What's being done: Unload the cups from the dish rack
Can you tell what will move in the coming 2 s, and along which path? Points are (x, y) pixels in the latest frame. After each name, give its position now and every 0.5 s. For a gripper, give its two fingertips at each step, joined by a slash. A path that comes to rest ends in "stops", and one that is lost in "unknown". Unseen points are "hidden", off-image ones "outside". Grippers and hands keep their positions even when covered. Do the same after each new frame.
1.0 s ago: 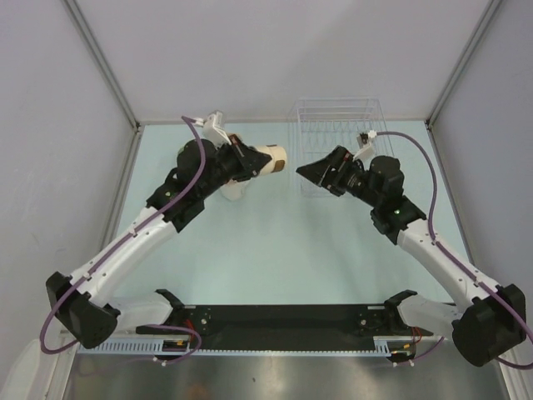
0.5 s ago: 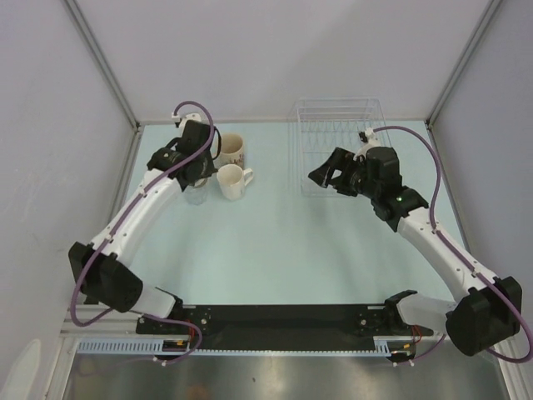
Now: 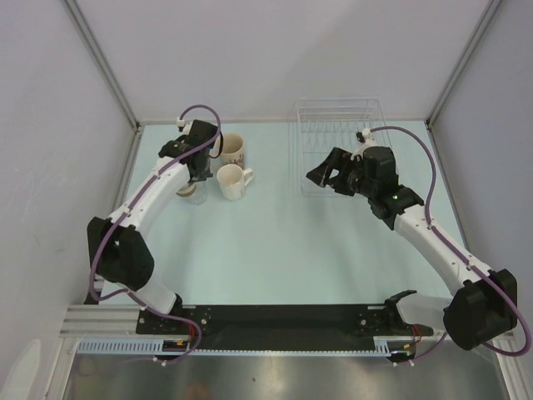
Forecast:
robot's left gripper: (193, 178)/(193, 178) (196, 167)/(196, 167) (200, 173)/(200, 173) (199, 176)/(204, 175) (193, 174)/(205, 172)

